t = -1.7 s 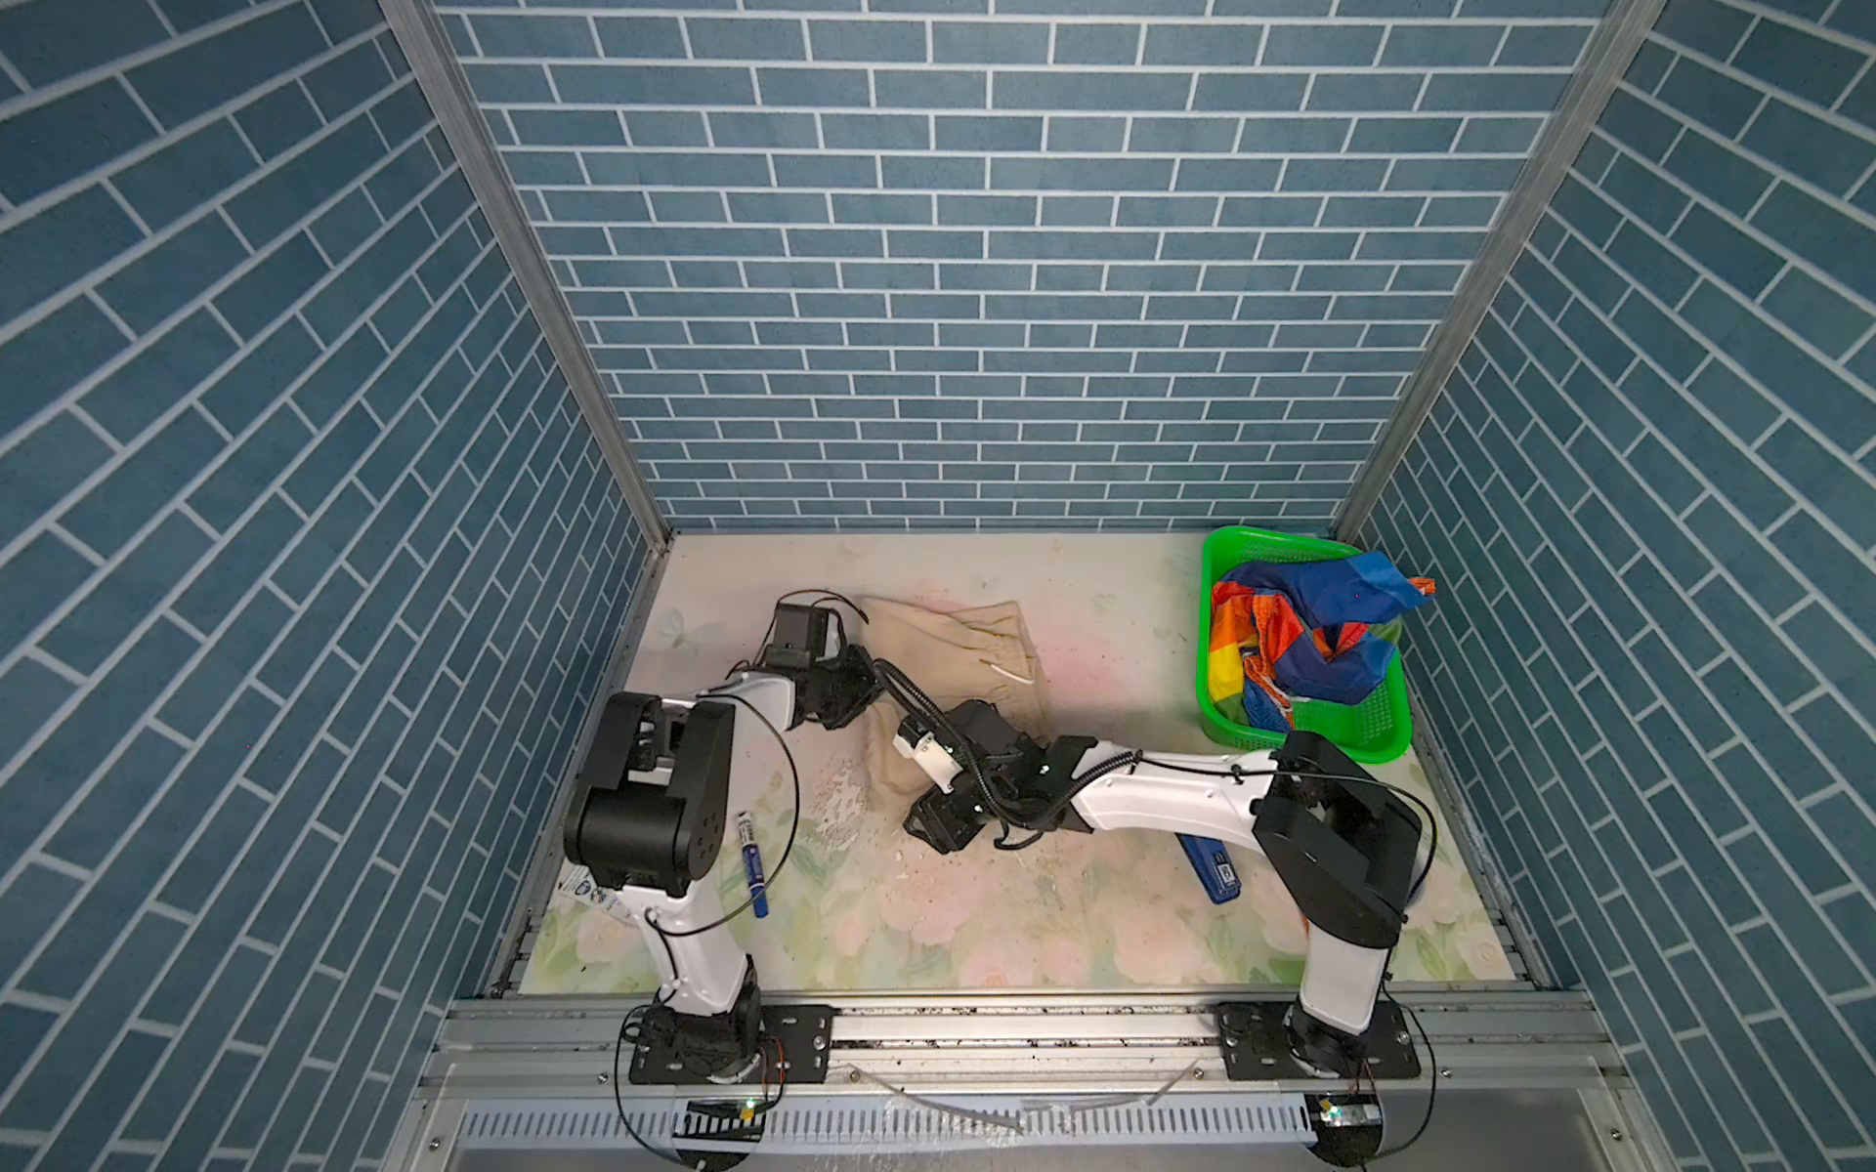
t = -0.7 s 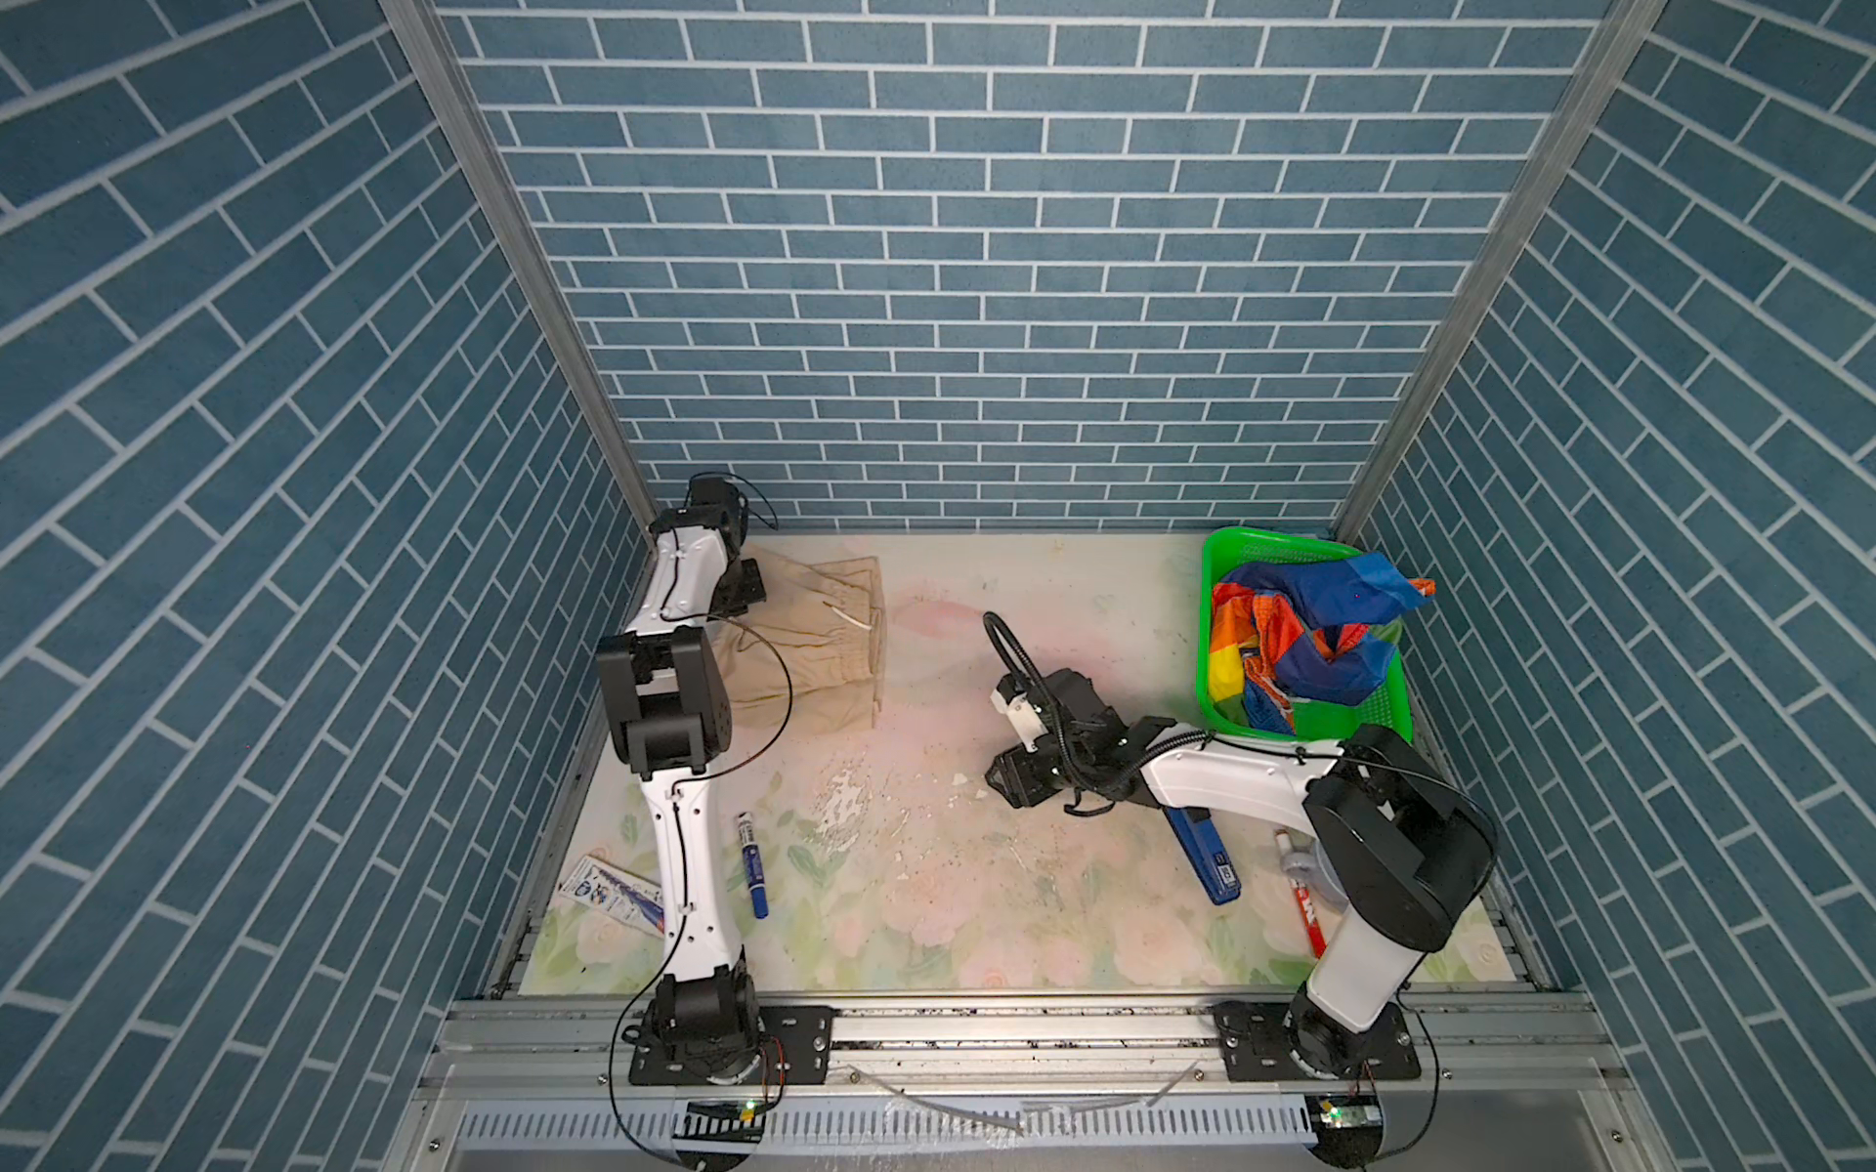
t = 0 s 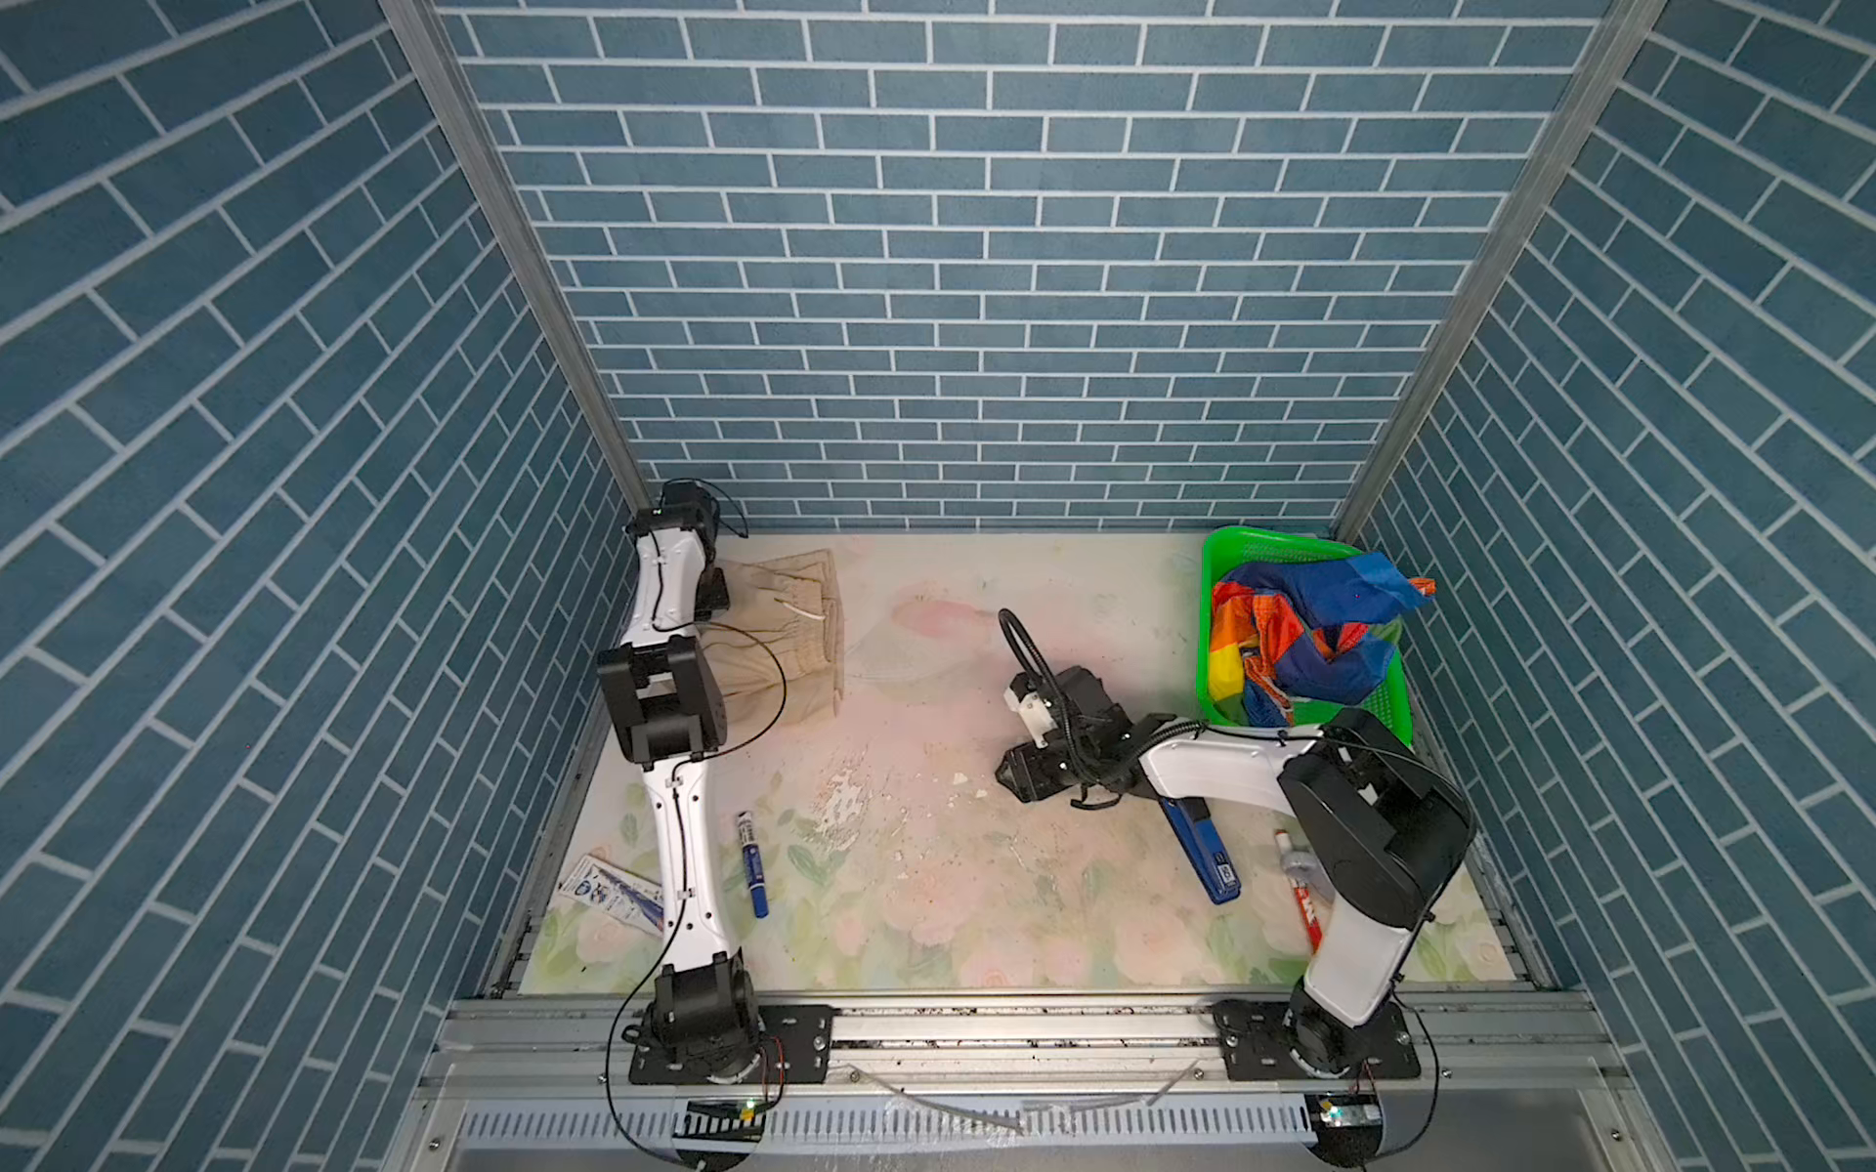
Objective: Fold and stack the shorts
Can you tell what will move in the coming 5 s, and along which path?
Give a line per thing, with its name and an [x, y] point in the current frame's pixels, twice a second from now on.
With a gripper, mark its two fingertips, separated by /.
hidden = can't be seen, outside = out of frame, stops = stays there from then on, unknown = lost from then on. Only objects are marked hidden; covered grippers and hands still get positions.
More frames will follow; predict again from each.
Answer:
rainbow striped shorts: [1301, 633] [1301, 633] [1301, 633] [1301, 633] [1301, 633] [1251, 602] [1167, 551] [1068, 588] [1073, 581] [1073, 583] [1058, 601]
robot's left gripper: [684, 617]/[690, 616] [638, 613]/[683, 601] [660, 549]/[725, 521] [809, 667]/[886, 654] [797, 717]/[871, 703] [817, 736]/[887, 721] [842, 729]/[908, 711] [844, 705]/[909, 688] [874, 682]/[936, 677] [951, 681]/[1013, 695] [949, 616]/[1010, 647]
robot's right gripper: [998, 776]/[1029, 764] [1004, 777]/[1036, 765] [1069, 728]/[1129, 714] [1242, 662]/[1328, 674] [1270, 662]/[1335, 675] [1290, 574]/[1292, 574] [1188, 391]/[1191, 390] [1096, 404]/[1098, 402] [1131, 392]/[1134, 390] [1115, 405]/[1118, 404] [1097, 426]/[1100, 424]

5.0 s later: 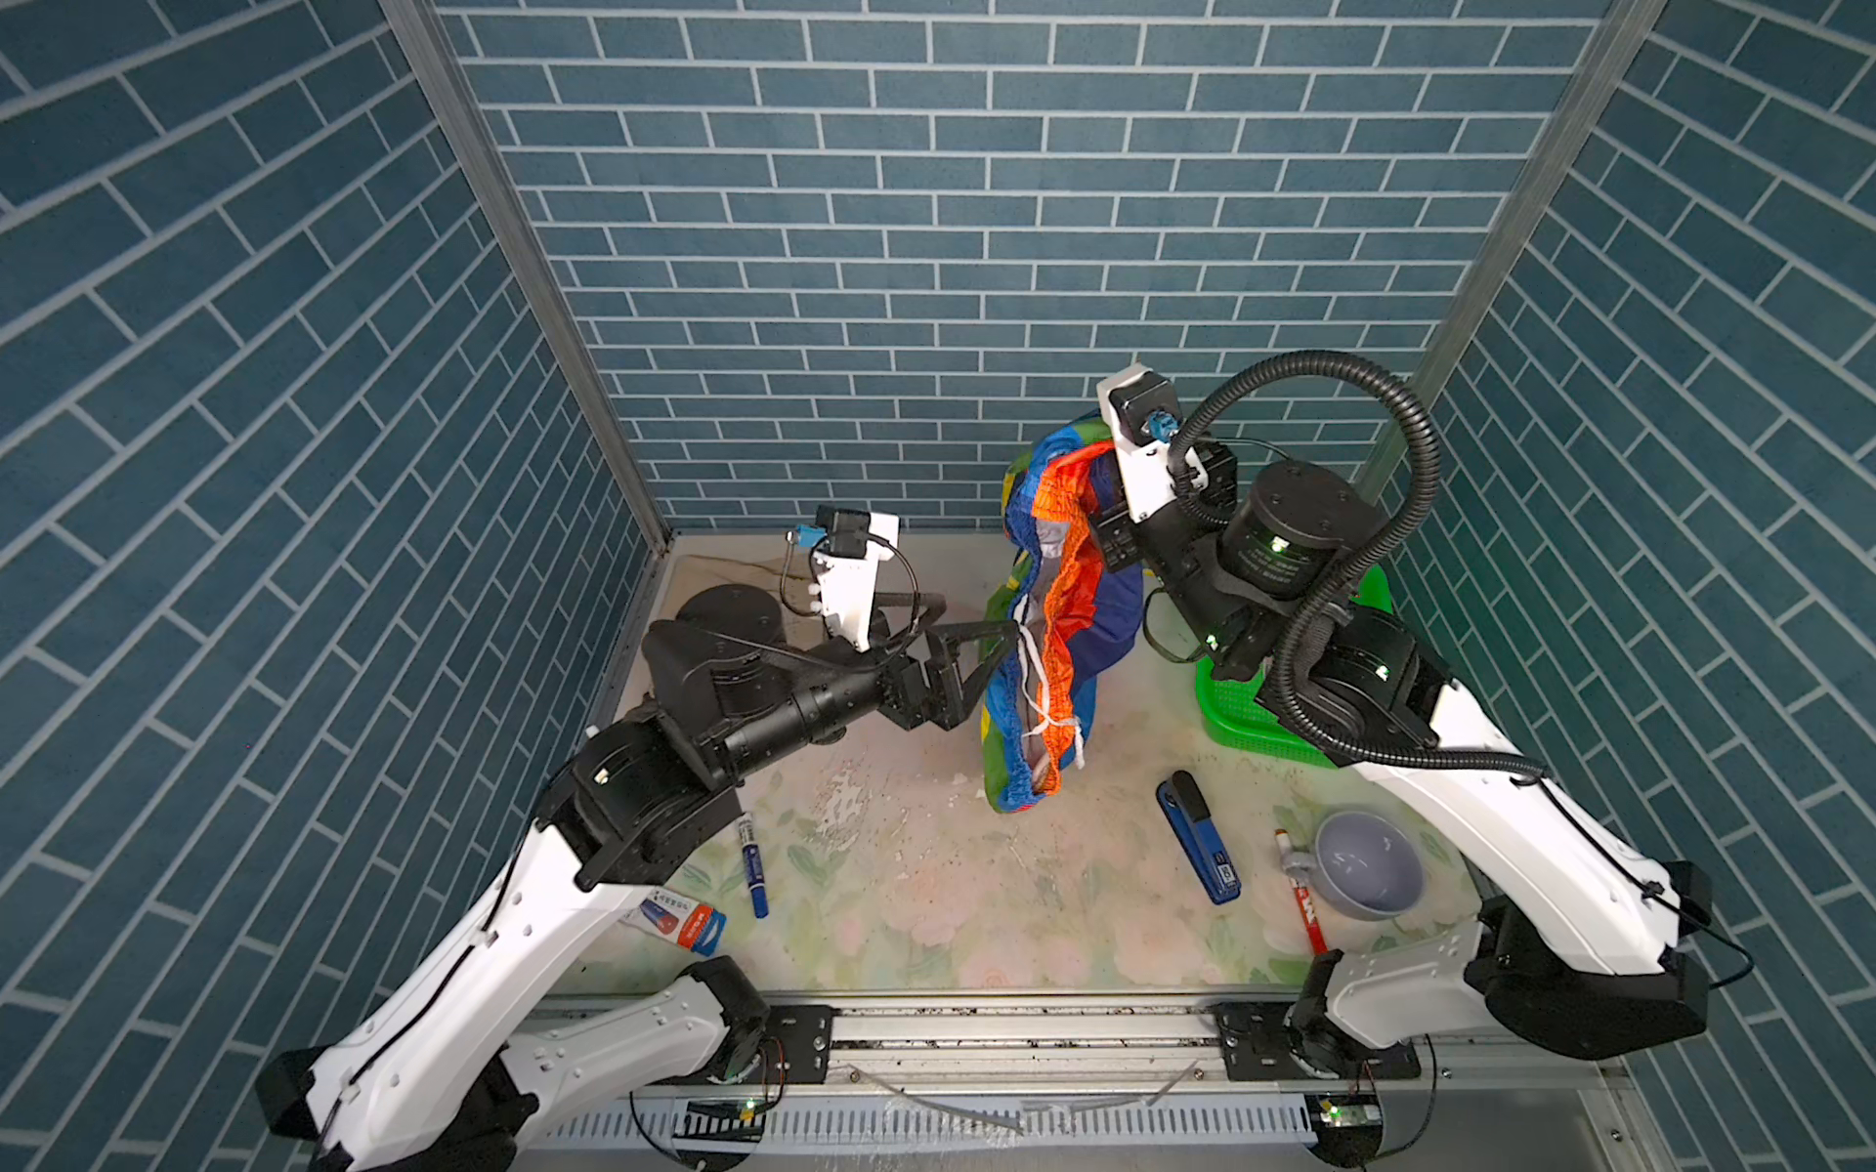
rainbow striped shorts: [1058, 601] [1036, 628] [1027, 640] [998, 649] [959, 653] [920, 656] [922, 661] [923, 669] [921, 687] stops
robot's left gripper: [949, 616]/[1010, 647] [965, 556]/[1026, 578] [990, 530]/[1040, 547] [976, 517]/[980, 519] [891, 504]/[895, 506] [898, 511]/[902, 514] [897, 513]/[901, 516] [859, 519]/[863, 523] [856, 513]/[860, 516] [878, 503]/[882, 506] [880, 494]/[885, 498]
robot's right gripper: [1097, 426]/[1100, 424] [1070, 455]/[1072, 454] [1055, 469]/[1058, 467] [1010, 528]/[1056, 493] [1082, 583]/[1149, 536] [1048, 624]/[1079, 616] [1052, 642]/[1053, 642] [1086, 645]/[1114, 642] [1093, 667]/[1126, 637] [1047, 750]/[1070, 692] [1052, 791]/[1062, 717]

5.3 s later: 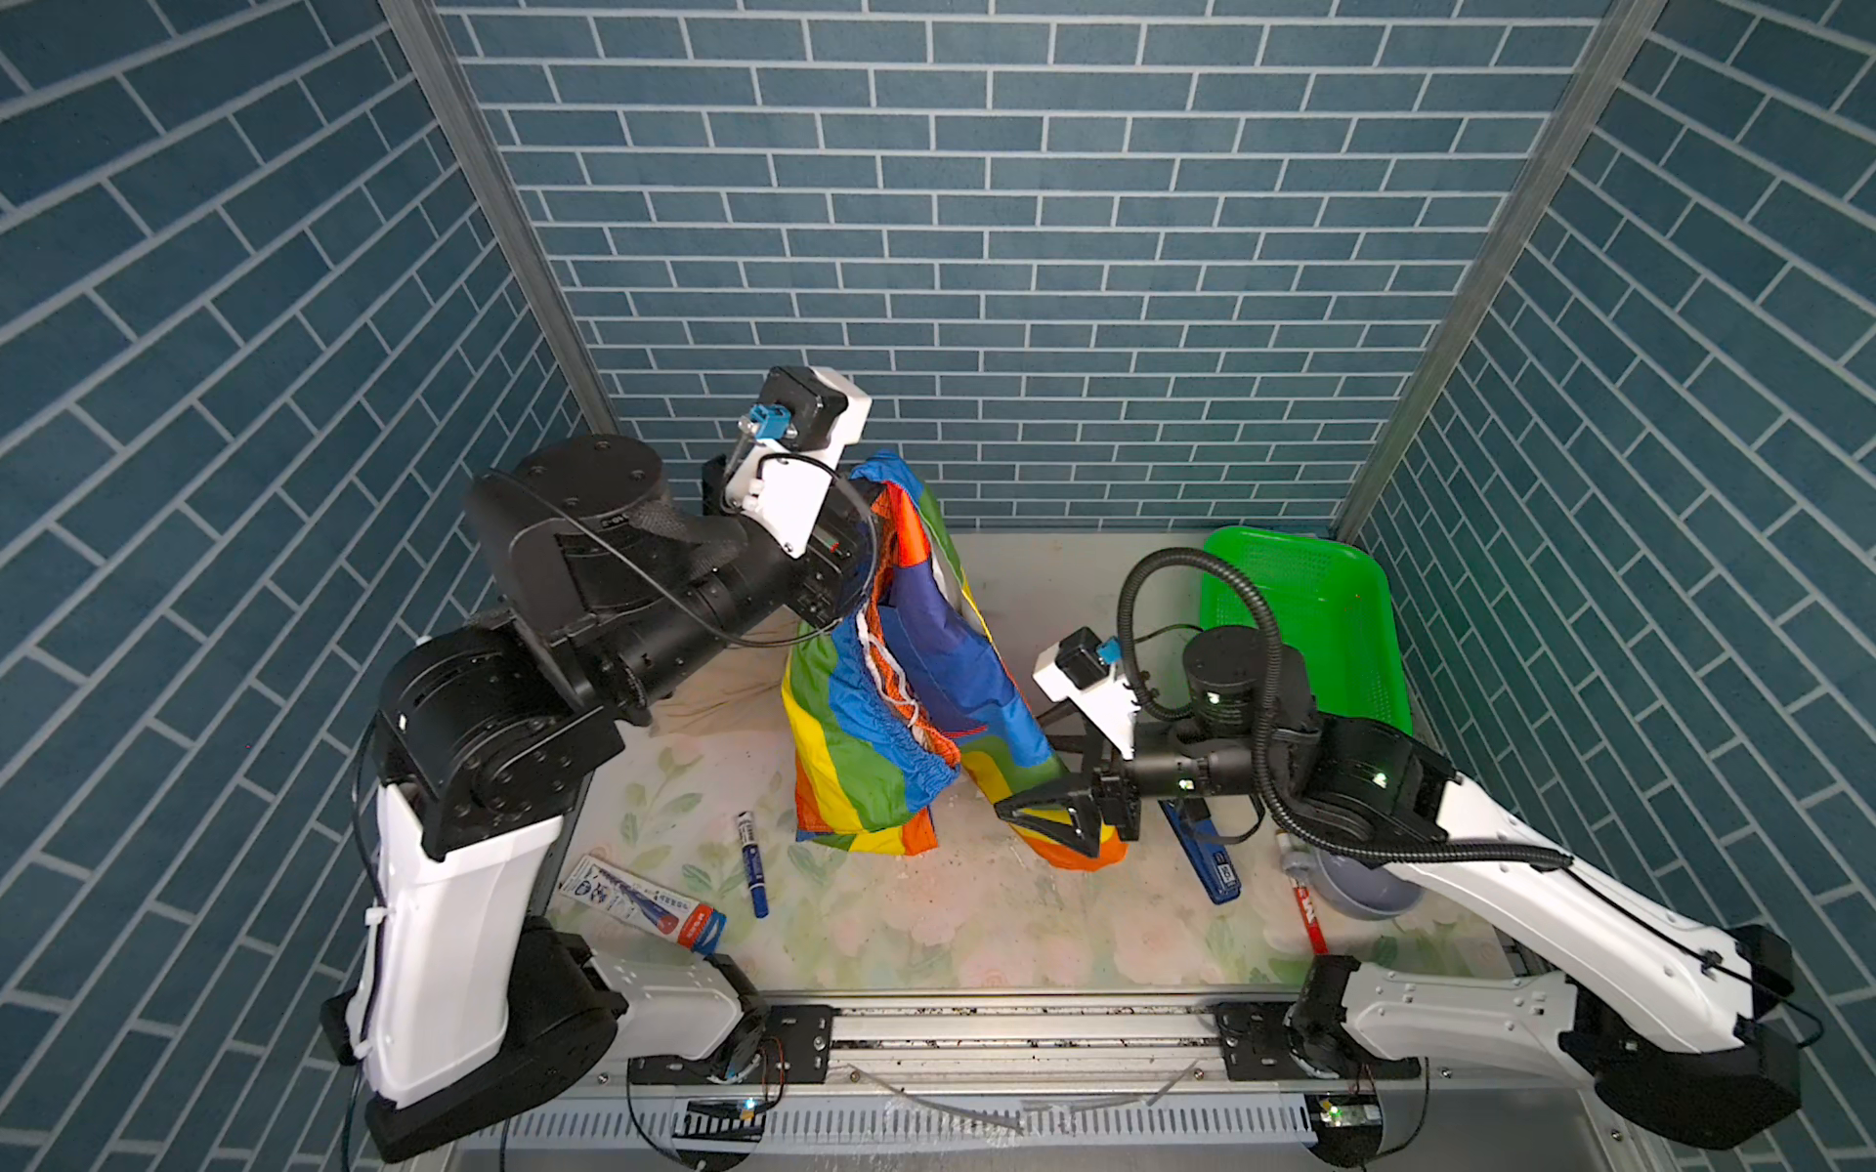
rainbow striped shorts: [915, 689] [964, 665] [1042, 616] [1023, 619] [1025, 576] [1035, 431] [1032, 618] [1029, 664] [1027, 709] [1038, 727] [1041, 730]
robot's left gripper: [878, 493]/[882, 496] [888, 514]/[892, 516] [891, 473]/[893, 475] [888, 518]/[889, 518] [908, 433]/[909, 432] [896, 318]/[897, 317] [911, 571]/[911, 570] [890, 714]/[891, 713] [807, 789]/[822, 772] [801, 807]/[843, 769] [835, 761]/[871, 733]
robot's right gripper: [999, 803]/[1019, 735] [1105, 604]/[1106, 603] [1222, 444]/[1223, 444] [1173, 548]/[1174, 548] [1155, 428]/[1156, 428] [1207, 314]/[1208, 314] [1161, 630]/[1163, 630] [1131, 763]/[1132, 763] [1155, 791]/[1195, 788] [1186, 730]/[1247, 723] [1155, 733]/[1198, 725]

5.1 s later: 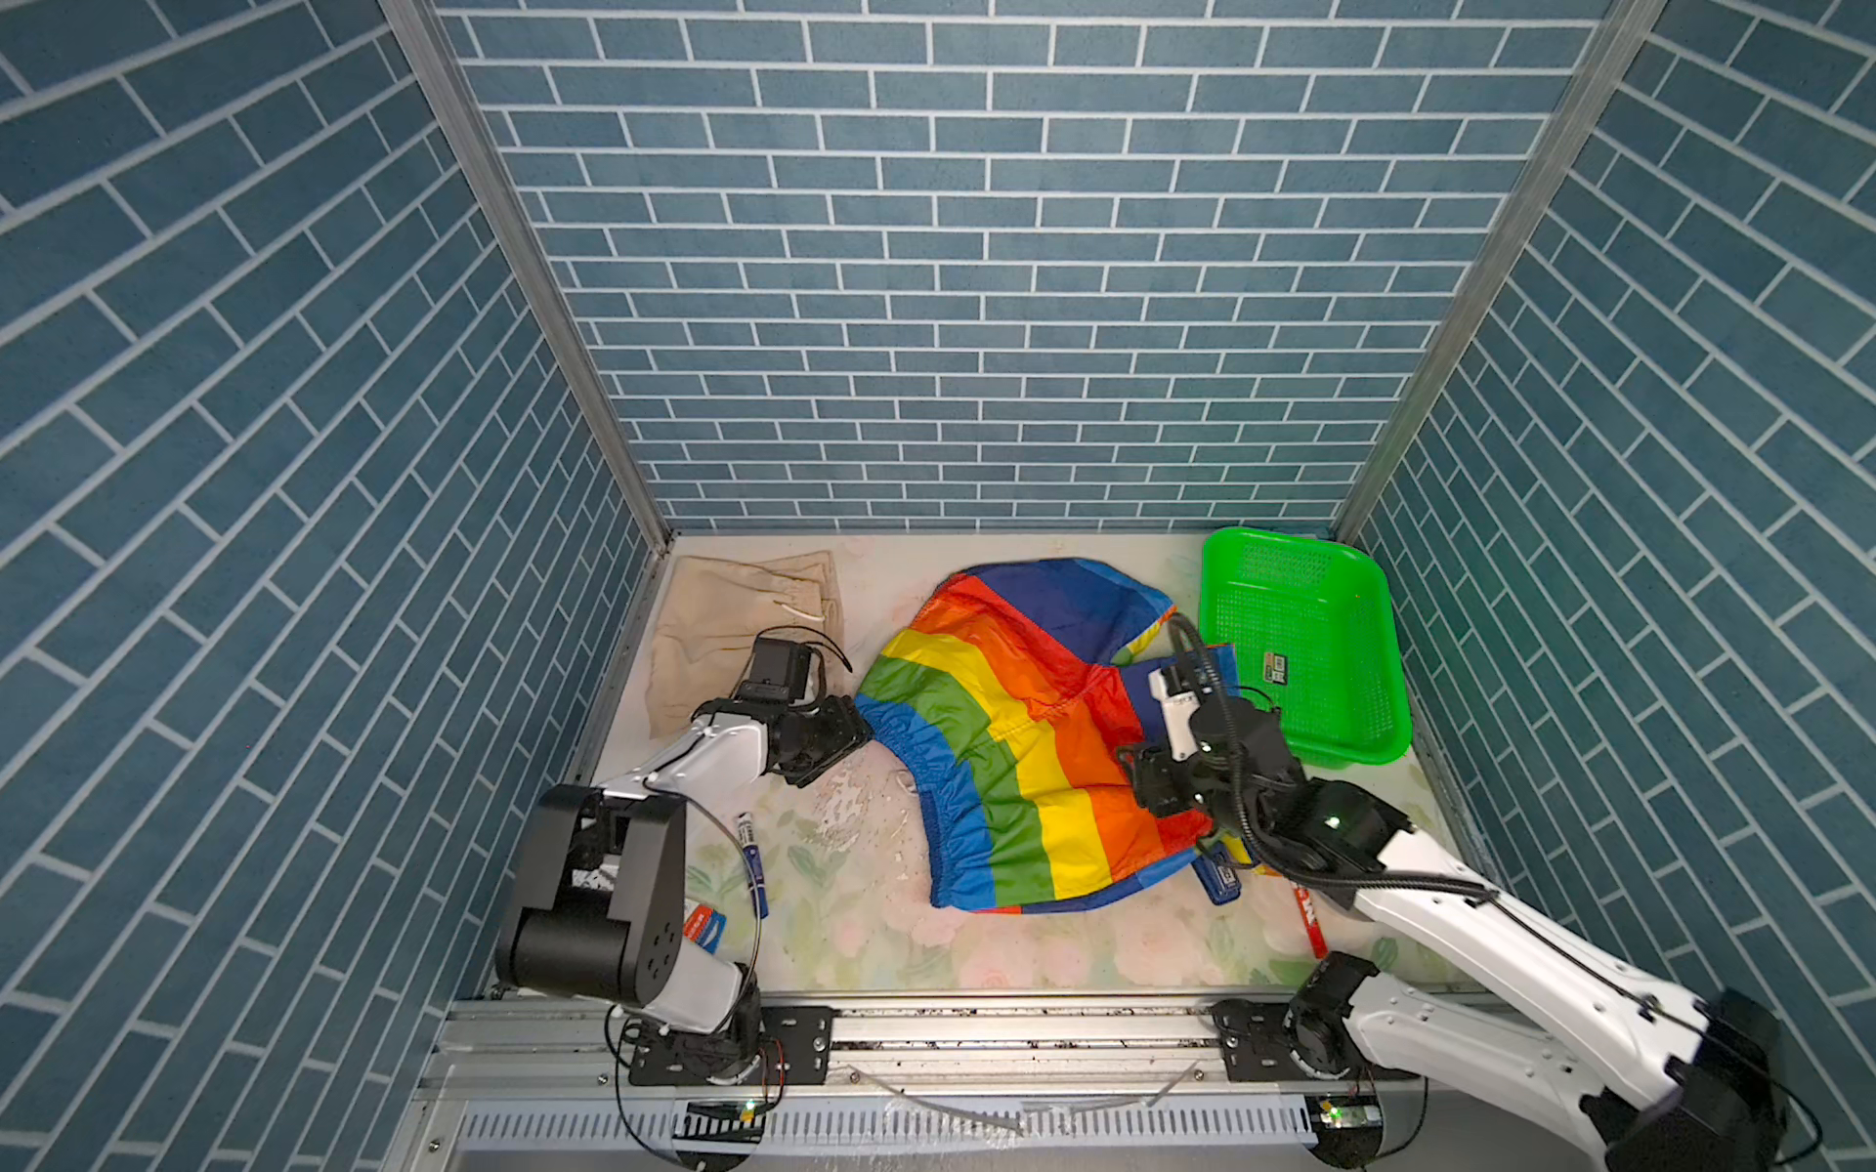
rainbow striped shorts: [1041, 730] [1032, 716] [1024, 702] [1016, 691] [1009, 690] stops
robot's left gripper: [839, 753]/[874, 727] [879, 726]/[896, 715] [896, 653]/[897, 653] [838, 587]/[839, 587] [830, 604]/[869, 581] [852, 658]/[880, 645] [826, 769]/[863, 753] [818, 788]/[858, 769] [832, 776]/[846, 770] stops
robot's right gripper: [1118, 750]/[1159, 740] [1077, 763]/[1115, 750] [1066, 770]/[1101, 757] [1109, 732]/[1150, 728] [1128, 742]/[1169, 745] [1044, 802]/[1061, 796] [1056, 844]/[1063, 841] [1072, 838]/[1092, 828] [1140, 876]/[1179, 860] [1113, 880]/[1153, 866] [1115, 869]/[1131, 865]

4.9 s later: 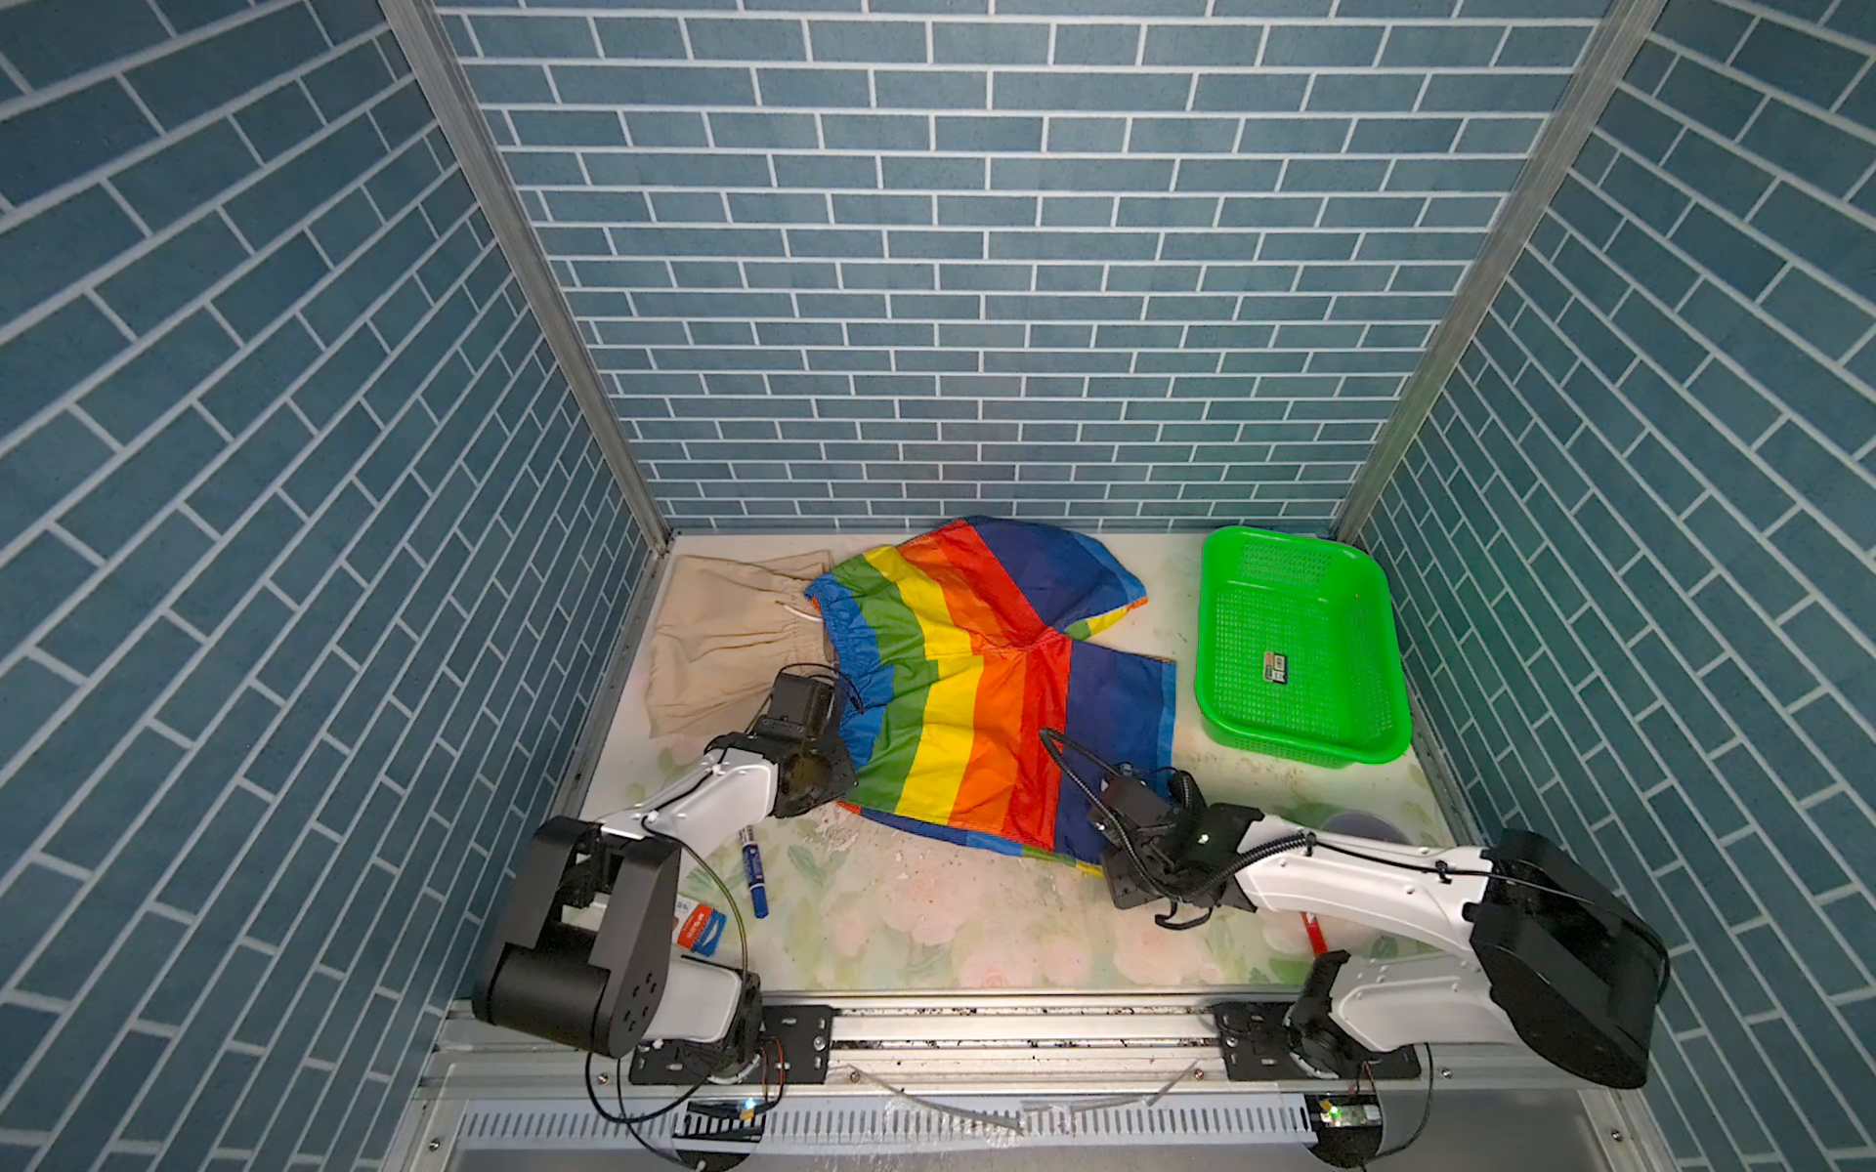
rainbow striped shorts: [997, 689] [997, 683] [992, 662] [991, 657] [991, 648] [988, 645] [974, 644] [953, 642] stops
robot's left gripper: [836, 777]/[841, 775] [843, 770]/[844, 770] [850, 717]/[850, 717] [852, 661]/[852, 661] [841, 628]/[841, 628] [832, 637]/[832, 637] [821, 641]/[821, 641] [775, 683]/[801, 664] [775, 653]/[820, 622] [790, 738]/[840, 710] [794, 772]/[844, 745]
robot's right gripper: [1108, 875]/[1143, 865] [1142, 842]/[1143, 842] [1193, 751]/[1194, 750] [1203, 666]/[1204, 666] [1125, 542]/[1127, 541] [1055, 527]/[1056, 526] [1031, 535]/[1032, 535] [1080, 526]/[1116, 516] [1105, 564]/[1147, 560] [1138, 653]/[1179, 651] [1174, 647]/[1217, 649]

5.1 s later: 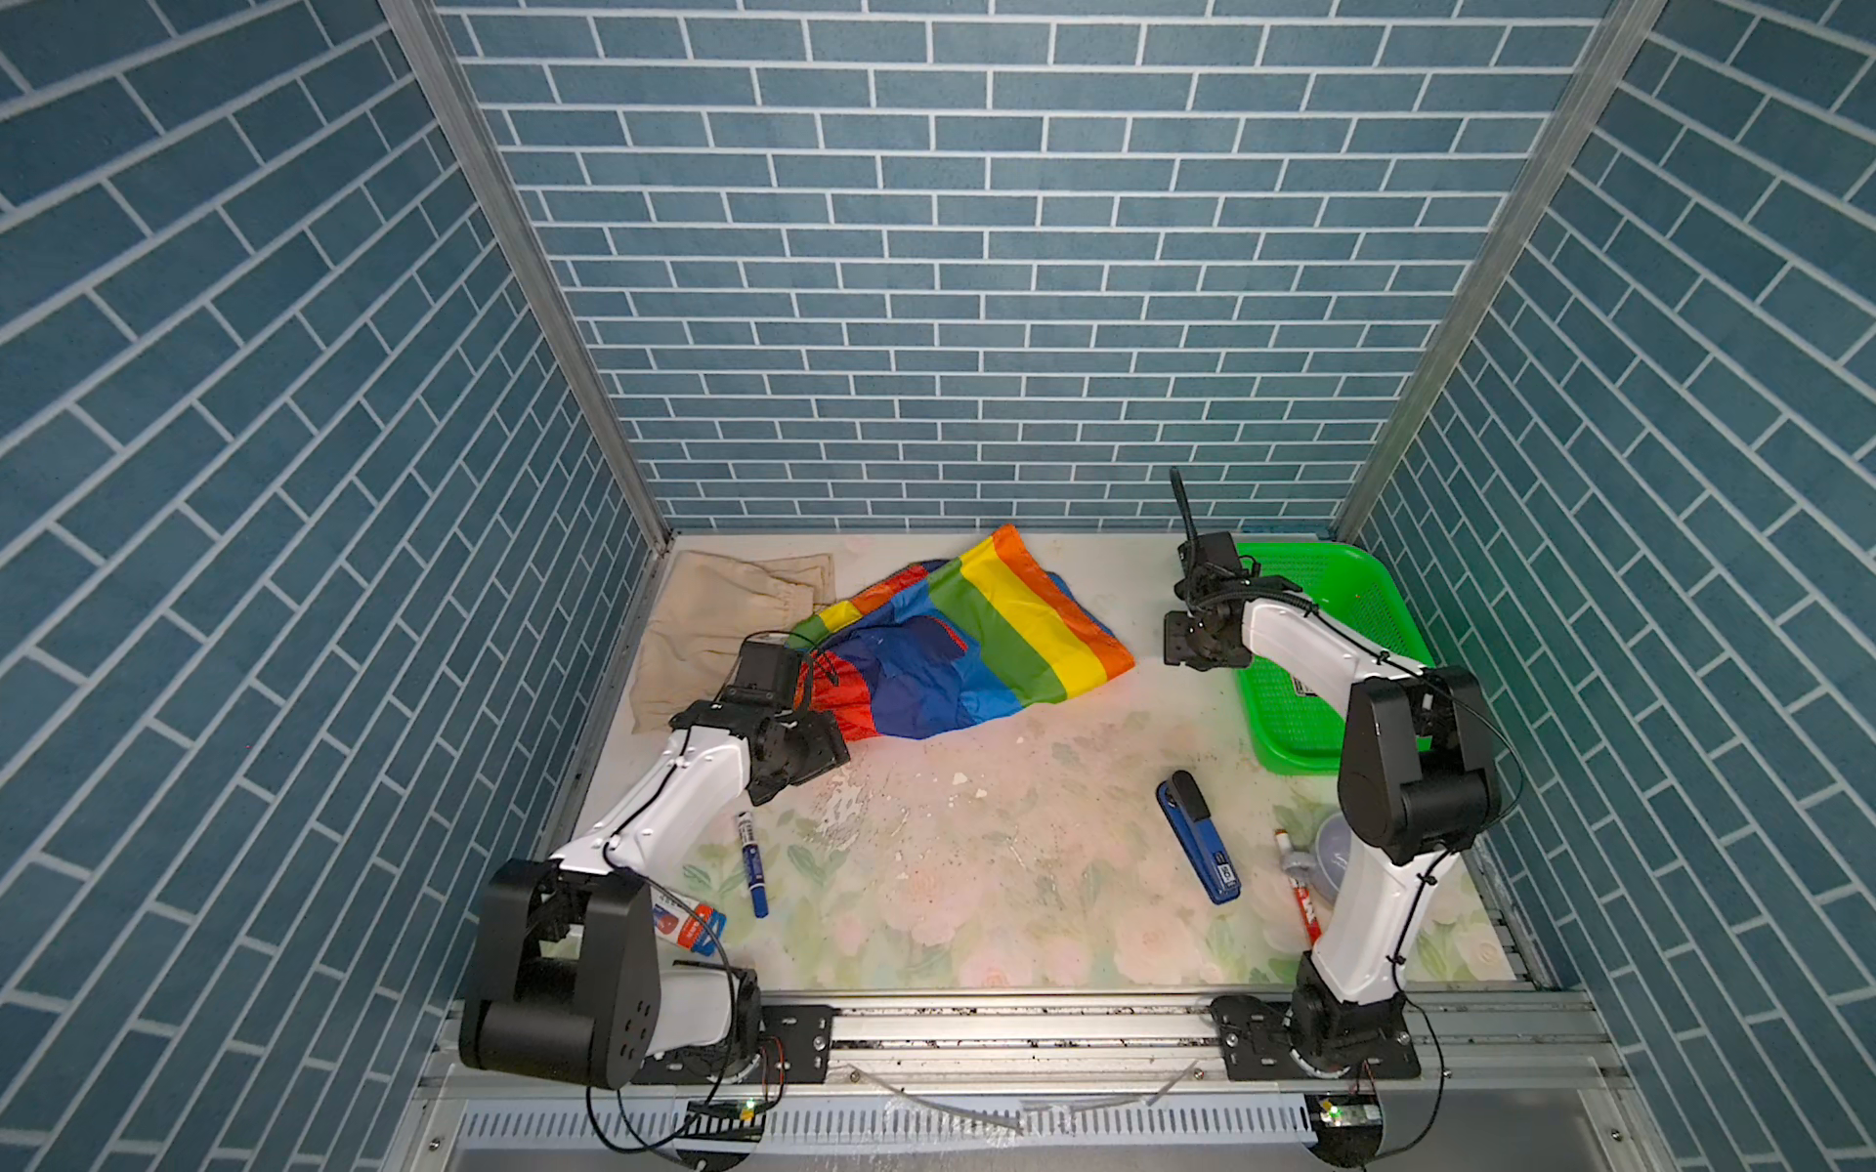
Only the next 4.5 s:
rainbow striped shorts: [953, 642] [953, 642] [952, 643] [951, 645] [950, 648] [965, 666] [981, 685] [994, 700] stops
robot's left gripper: [794, 773]/[844, 747] [793, 784]/[846, 755] [814, 766]/[855, 742] [842, 748]/[842, 748] [828, 747]/[834, 744] [810, 765]/[855, 741] [837, 746]/[837, 746] [818, 752]/[826, 748] [779, 715]/[831, 690] [791, 727]/[842, 704]
robot's right gripper: [1174, 649]/[1216, 652] [1086, 625]/[1124, 629] [1076, 644]/[1078, 645] [1118, 690]/[1119, 690] [1099, 662]/[1135, 667] [1093, 651]/[1112, 654] [1128, 695]/[1129, 695] [1148, 755]/[1176, 765] [1128, 611]/[1164, 619] [1097, 626]/[1109, 629]

